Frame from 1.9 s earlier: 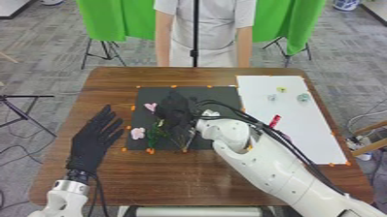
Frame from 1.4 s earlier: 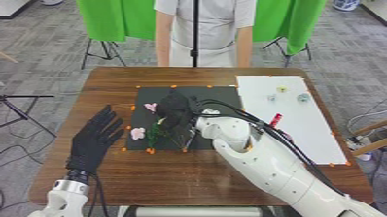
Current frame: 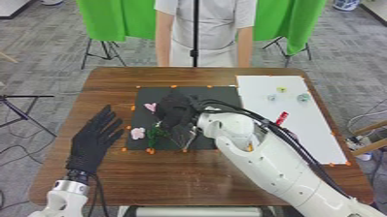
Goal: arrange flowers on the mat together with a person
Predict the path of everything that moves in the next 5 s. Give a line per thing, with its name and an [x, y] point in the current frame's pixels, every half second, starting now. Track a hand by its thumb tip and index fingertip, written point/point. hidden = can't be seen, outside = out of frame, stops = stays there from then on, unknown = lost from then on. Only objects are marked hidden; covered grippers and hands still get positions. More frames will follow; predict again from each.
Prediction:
cream crochet flower: [161, 125] [160, 126] [162, 129] [163, 132] stops
left robot hand: [123, 130]/[121, 120] [123, 130]/[121, 120] [123, 130]/[121, 120] [122, 130]/[120, 120] [118, 130]/[115, 120] [110, 130]/[107, 119] [115, 130]/[112, 120] [119, 131]/[116, 121] [122, 131]/[120, 121] stops
right robot hand: [163, 127]/[159, 120] [163, 127]/[157, 118] [162, 121]/[156, 111] [162, 116]/[154, 103] [196, 103]/[187, 88] [265, 88]/[256, 69] [277, 100]/[270, 86] [288, 113]/[285, 103] [294, 120]/[293, 113] [291, 120]/[290, 113] [288, 120]/[287, 114]
human hand on the left: outside outside outside outside outside outside outside outside [170, 57]/[174, 67] [167, 79]/[176, 91] [165, 102]/[178, 115]

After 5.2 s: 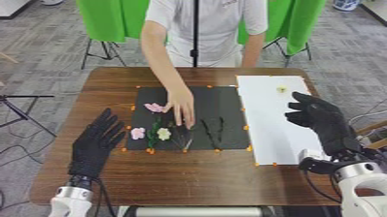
teal crochet flower: hidden hidden hidden [304, 98] [304, 98] [304, 98] [304, 98] [304, 98] [303, 99] [289, 101] [257, 104]
right robot hand: [287, 119]/[285, 114] [282, 119]/[280, 114] [283, 121]/[280, 116] [277, 122]/[274, 118] [281, 118]/[280, 104] [290, 107]/[294, 82] [297, 95]/[304, 78] [298, 95]/[305, 84] [301, 99]/[306, 92] [289, 103]/[291, 96] [259, 105]/[257, 98]
human hand on the left: [164, 111]/[179, 124] [146, 78]/[157, 85] [145, 55]/[151, 59] outside outside outside outside outside outside outside outside

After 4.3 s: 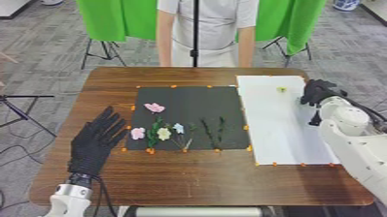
teal crochet flower: [302, 100] [270, 103] [238, 105] [213, 108] [212, 111] [211, 114] stops
left robot hand: [127, 131]/[125, 121] [127, 131]/[124, 121] [126, 130]/[124, 121] [126, 130]/[123, 120] [125, 130]/[122, 120] [125, 131]/[123, 121] [122, 131]/[121, 121] [118, 132]/[116, 122] [116, 133]/[114, 123] [118, 132]/[116, 122] [118, 131]/[117, 121]
right robot hand: [301, 102]/[305, 95] [271, 104]/[271, 97] [241, 107]/[237, 99] [216, 109]/[209, 102] [216, 113]/[209, 105] [215, 112]/[208, 103] [224, 98]/[215, 81] [262, 98]/[259, 83] [288, 111]/[288, 100] [285, 113]/[284, 104] [281, 121]/[281, 112]
human hand on the left: outside outside outside outside outside outside outside outside outside [260, 80]/[268, 83] [252, 104]/[259, 108]

